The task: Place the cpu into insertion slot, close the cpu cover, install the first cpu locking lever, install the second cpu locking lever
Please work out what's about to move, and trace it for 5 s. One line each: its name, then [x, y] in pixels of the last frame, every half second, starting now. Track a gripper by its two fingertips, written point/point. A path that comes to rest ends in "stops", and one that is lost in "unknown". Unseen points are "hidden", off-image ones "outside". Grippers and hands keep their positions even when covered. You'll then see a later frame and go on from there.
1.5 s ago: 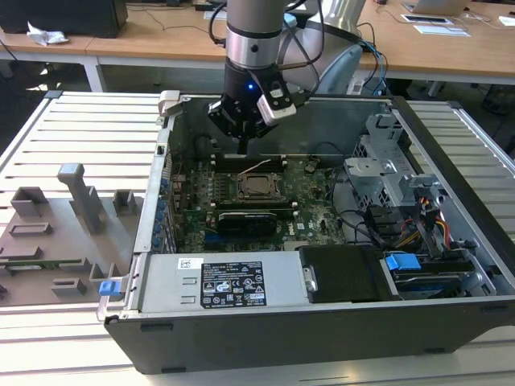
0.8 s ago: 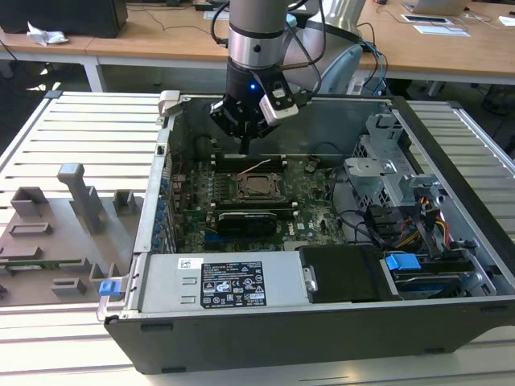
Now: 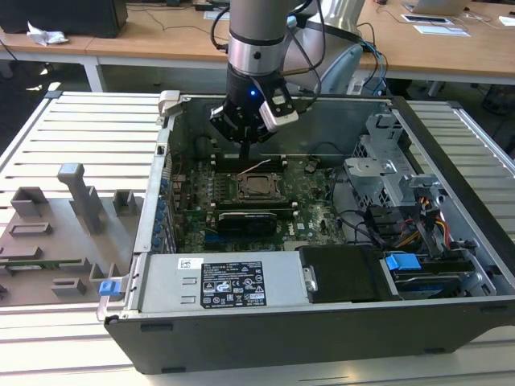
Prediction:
gripper: [244, 159]/[244, 159] [244, 159]/[244, 159] [244, 157]/[244, 157] [244, 157]/[244, 157] [244, 158]/[243, 158] [244, 161]/[243, 161] [243, 164]/[243, 164] [243, 166]/[243, 166] [243, 167]/[243, 167] stops

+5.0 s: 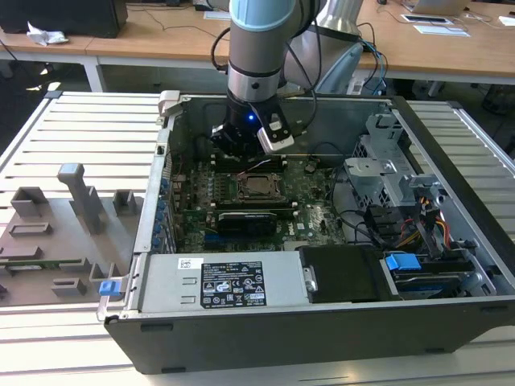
gripper: [243, 171]/[243, 171] [243, 172]/[242, 172] [243, 170]/[242, 170] [246, 169]/[245, 169] [250, 170]/[250, 170] [256, 171]/[256, 171] [260, 171]/[260, 171] stops

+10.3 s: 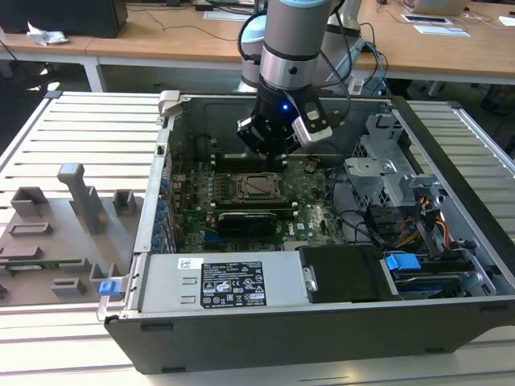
gripper: [269, 169]/[268, 169] [269, 166]/[269, 166] [269, 164]/[269, 164] [270, 160]/[269, 160] [270, 157]/[270, 157] [271, 152]/[270, 152] [271, 152]/[270, 152] [271, 152]/[271, 152] [271, 152]/[271, 152] [272, 156]/[271, 156] [272, 159]/[272, 159]

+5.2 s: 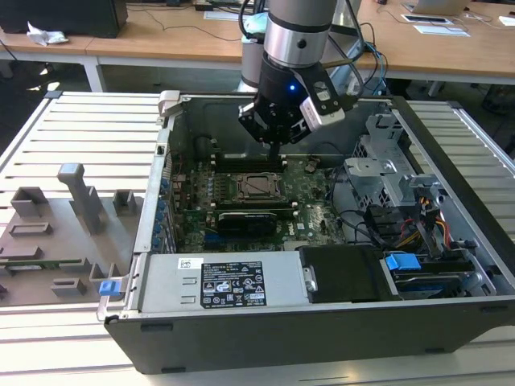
gripper: [272, 160]/[272, 160] [273, 163]/[272, 163] [273, 165]/[273, 165] [273, 166]/[273, 166] [273, 170]/[273, 170] [273, 174]/[273, 174] [272, 179]/[272, 179] [272, 183]/[271, 183] [271, 186]/[271, 186] [271, 189]/[271, 189] [271, 191]/[270, 191]

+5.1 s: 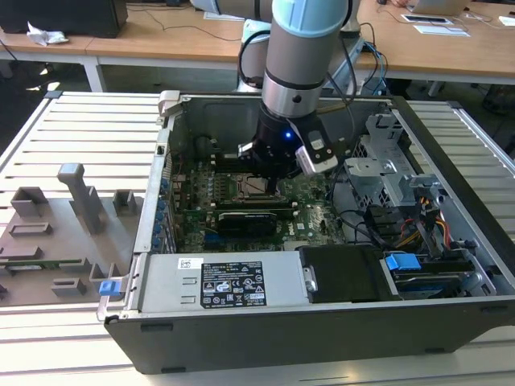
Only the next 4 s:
second metal cpu locking lever: [257, 188] [257, 188] [256, 194] stops
gripper: [271, 192]/[270, 192] [270, 193]/[269, 193] [259, 197]/[259, 197] [253, 201]/[252, 201] [243, 202]/[243, 202] [231, 201]/[231, 201] [229, 201]/[228, 201] [229, 200]/[228, 200] [233, 199]/[233, 199]

